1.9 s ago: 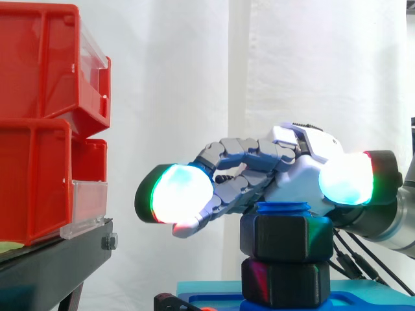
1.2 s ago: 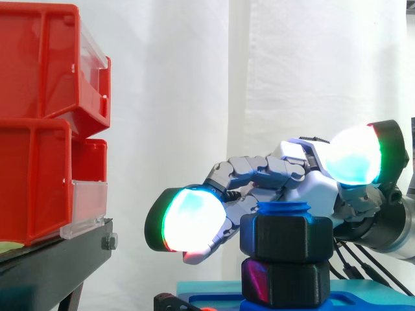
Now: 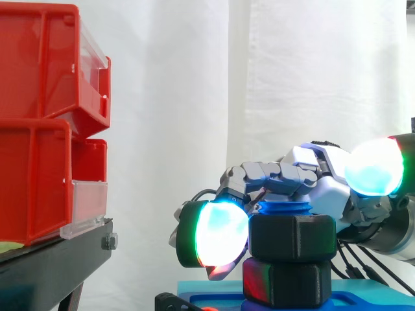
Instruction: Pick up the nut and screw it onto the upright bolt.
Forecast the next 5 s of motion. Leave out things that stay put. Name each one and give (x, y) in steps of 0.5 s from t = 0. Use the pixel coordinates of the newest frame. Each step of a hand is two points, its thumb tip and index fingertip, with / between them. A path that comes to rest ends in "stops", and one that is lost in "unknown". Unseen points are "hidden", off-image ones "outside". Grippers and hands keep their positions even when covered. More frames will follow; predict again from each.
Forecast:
robot hand: (366, 161)/(225, 244) (370, 163)/(232, 244) (367, 165)/(237, 242) (366, 169)/(245, 241) (370, 174)/(277, 240) (368, 143)/(301, 221) (370, 95)/(257, 155) (373, 110)/(230, 144) (376, 130)/(217, 152) (380, 146)/(212, 177) (379, 147)/(204, 183)

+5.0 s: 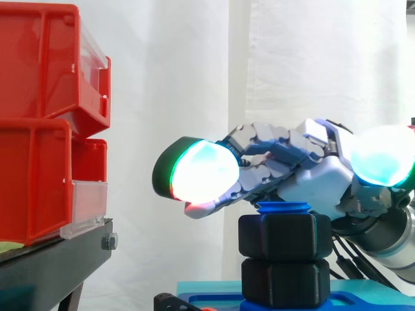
robot hand: (379, 147)/(204, 183) (326, 115)/(169, 166) (285, 91)/(132, 166) (299, 78)/(154, 153) (313, 64)/(175, 141) (330, 62)/(196, 136) (347, 59)/(217, 132) (341, 105)/(201, 192) (355, 128)/(210, 224) (352, 135)/(220, 228) (341, 160)/(220, 245)

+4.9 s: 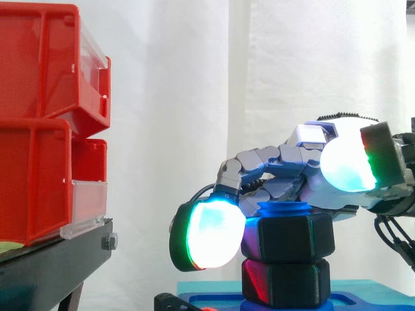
robot hand: (341, 159)/(218, 245) (340, 162)/(227, 244) (339, 162)/(232, 244) (341, 161)/(243, 244) (343, 160)/(254, 244) (344, 156)/(261, 242) (344, 134)/(245, 217) (344, 106)/(217, 180) (348, 121)/(207, 206) (356, 135)/(210, 221) (363, 146)/(215, 233)

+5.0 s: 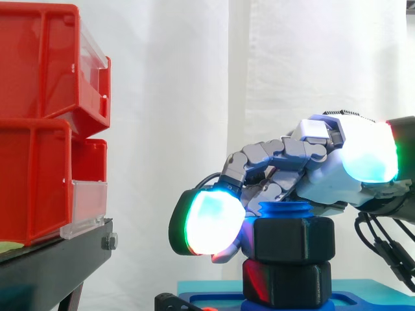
robot hand: (363, 146)/(215, 233) (365, 146)/(225, 229) (372, 163)/(237, 236) (380, 181)/(250, 242) (383, 184)/(255, 243) (384, 184)/(255, 242) (384, 126)/(261, 188) (384, 53)/(268, 120) (382, 9)/(276, 77) outside outside

